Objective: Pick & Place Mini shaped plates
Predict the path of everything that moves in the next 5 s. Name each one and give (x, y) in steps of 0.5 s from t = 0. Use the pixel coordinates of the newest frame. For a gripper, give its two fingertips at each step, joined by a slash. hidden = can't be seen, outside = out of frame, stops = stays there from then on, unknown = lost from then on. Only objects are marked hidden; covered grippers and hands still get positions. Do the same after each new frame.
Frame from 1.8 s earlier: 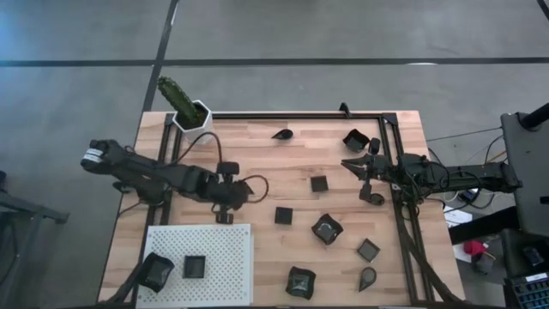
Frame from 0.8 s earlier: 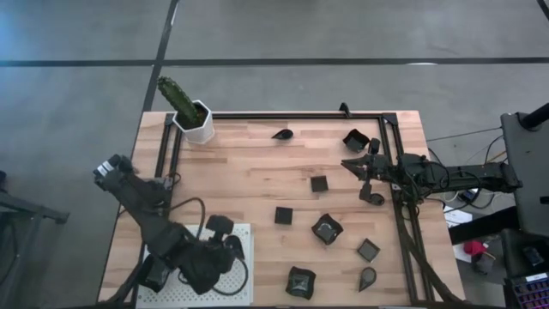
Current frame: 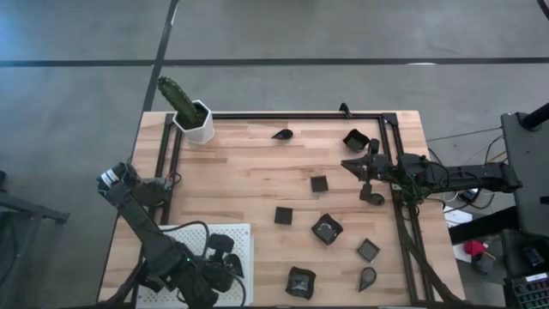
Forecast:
robot's left gripper: (231, 271)/(231, 272) (231, 274)/(230, 277) (230, 264)/(229, 268) (245, 208)/(246, 212) (252, 169)/(254, 173) (252, 164)/(254, 167) stops
robot's right gripper: (340, 164)/(341, 162) (340, 164)/(341, 162) (340, 164)/(341, 162) (340, 164)/(341, 162) (340, 166)/(340, 165) (336, 174)/(336, 173) (335, 195)/(336, 194) (338, 208)/(339, 206) (335, 214)/(337, 209) (330, 215)/(332, 211) (328, 219)/(329, 215)

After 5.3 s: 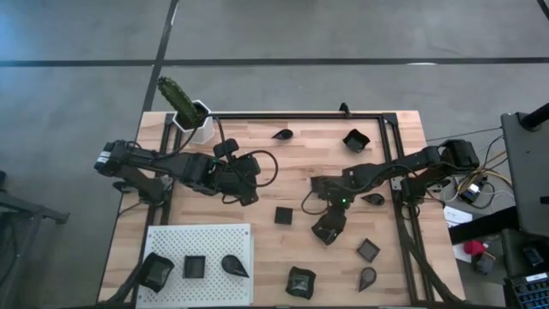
black wavy square bowl: (327, 229) (327, 229) (322, 215) (316, 201) (304, 186) (293, 170) (285, 157) (283, 152) stops
robot's left gripper: (253, 164)/(254, 168) (253, 164)/(254, 168) (253, 164)/(254, 168) (253, 164)/(254, 167) (268, 165)/(269, 168) (272, 163)/(273, 167) (273, 159)/(274, 162) (271, 153)/(272, 156) (270, 151)/(271, 154) (270, 149)/(271, 152) (270, 148)/(270, 148)
robot's right gripper: (329, 217)/(330, 213) (328, 219)/(329, 215) (325, 216)/(325, 216) (312, 180)/(312, 180) (291, 163)/(291, 163) (284, 158)/(284, 157) (286, 145)/(286, 145) (285, 142)/(285, 142) stops

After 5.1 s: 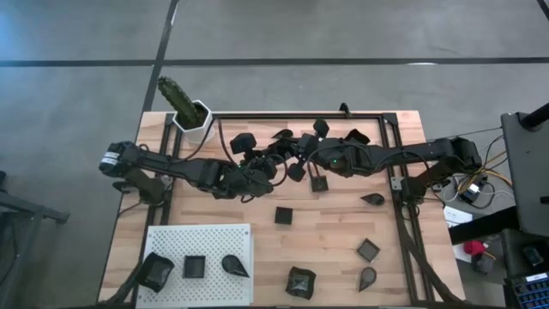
black wavy square bowl: (280, 150) (280, 150) (280, 150) (280, 149) (280, 149) (279, 149) (278, 149) (268, 156) (239, 178) (197, 211) (171, 238)
robot's left gripper: (270, 148)/(270, 148) (270, 148)/(270, 149) (268, 144)/(270, 147) (266, 140)/(267, 142) (267, 141)/(268, 143) (268, 142)/(268, 142) (267, 142)/(267, 142) (258, 141)/(258, 141) (230, 165)/(230, 165) (192, 197)/(192, 197) (169, 223)/(169, 223)
robot's right gripper: (285, 141)/(285, 141) (284, 140)/(284, 140) (284, 140)/(284, 140) (284, 140)/(284, 140) (284, 140)/(284, 139) (284, 139)/(284, 139) (282, 145)/(285, 139) (290, 148)/(296, 137) (297, 154)/(301, 144) (295, 159)/(298, 148) (294, 161)/(297, 152)

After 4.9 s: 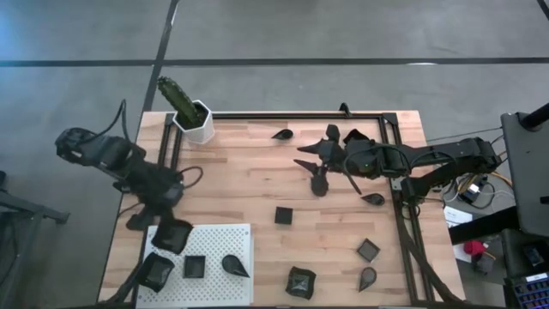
black wavy square bowl: (172, 235) (160, 259) (154, 269) stops
robot's left gripper: (172, 220)/(172, 220) (159, 244)/(159, 244) (155, 251)/(155, 251) (157, 252)/(156, 253) (158, 251)/(156, 254) (159, 249)/(157, 251) (188, 225)/(187, 228) (209, 191)/(210, 194) (216, 181)/(216, 183) stops
robot's right gripper: (294, 160)/(297, 151) (294, 161)/(296, 153) (293, 159)/(294, 152) (293, 159)/(294, 151) (293, 158)/(294, 152) (293, 158)/(294, 153) (294, 158)/(295, 155) (304, 168)/(304, 168) (308, 178)/(308, 178) (306, 185)/(306, 184) (298, 194)/(299, 189)

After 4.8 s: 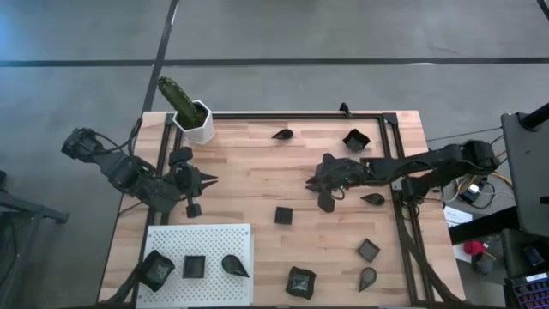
small black square plate: (284, 215) (284, 215) (284, 215) (284, 215) (284, 213) (285, 215) (287, 215) (282, 215) (262, 196) (254, 179) (249, 168)
robot's left gripper: (217, 177)/(218, 179) (218, 178)/(218, 180) (219, 179)/(219, 181) (219, 179)/(219, 181) (219, 179)/(219, 181) (219, 179)/(219, 181) (219, 179)/(219, 181) (219, 179)/(219, 181) (224, 176)/(225, 178) (230, 166)/(232, 172) (238, 162)/(242, 168)
robot's right gripper: (304, 188)/(305, 184) (287, 206)/(287, 202) (286, 208)/(285, 203) (287, 209)/(287, 205) (285, 208)/(285, 205) (285, 208)/(285, 204) (288, 211)/(288, 208) (284, 208)/(284, 208) (266, 188)/(266, 188) (255, 174)/(255, 174) (255, 161)/(255, 161)

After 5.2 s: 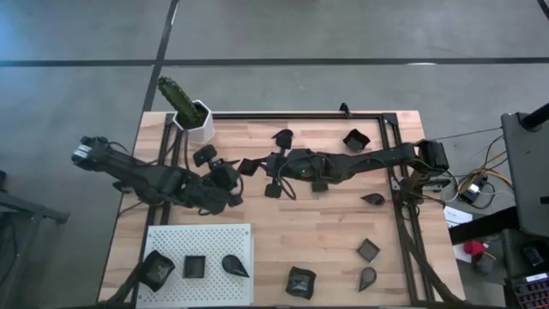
small black square plate: (248, 167) (247, 166) (246, 165) (244, 165) (235, 175) (213, 209) (198, 239) (197, 248) (197, 257) (196, 262) (202, 256)
small black square plate: (194, 267) (194, 267) (194, 267) (194, 267) (194, 267) (194, 267) (194, 267) (194, 266) (194, 265) (194, 264) (202, 258)
robot's left gripper: (239, 160)/(243, 166) (239, 156)/(243, 162) (241, 158)/(241, 159) (241, 159)/(241, 159) (236, 164)/(236, 164) (213, 202)/(213, 202) (199, 238)/(199, 238) (196, 253)/(196, 253) (197, 256)/(197, 256) (198, 254)/(198, 257) (203, 243)/(202, 246)
robot's right gripper: (254, 160)/(254, 160) (253, 160)/(253, 160) (253, 159)/(253, 159) (253, 161)/(253, 160) (253, 173)/(255, 164) (262, 179)/(263, 169) stops

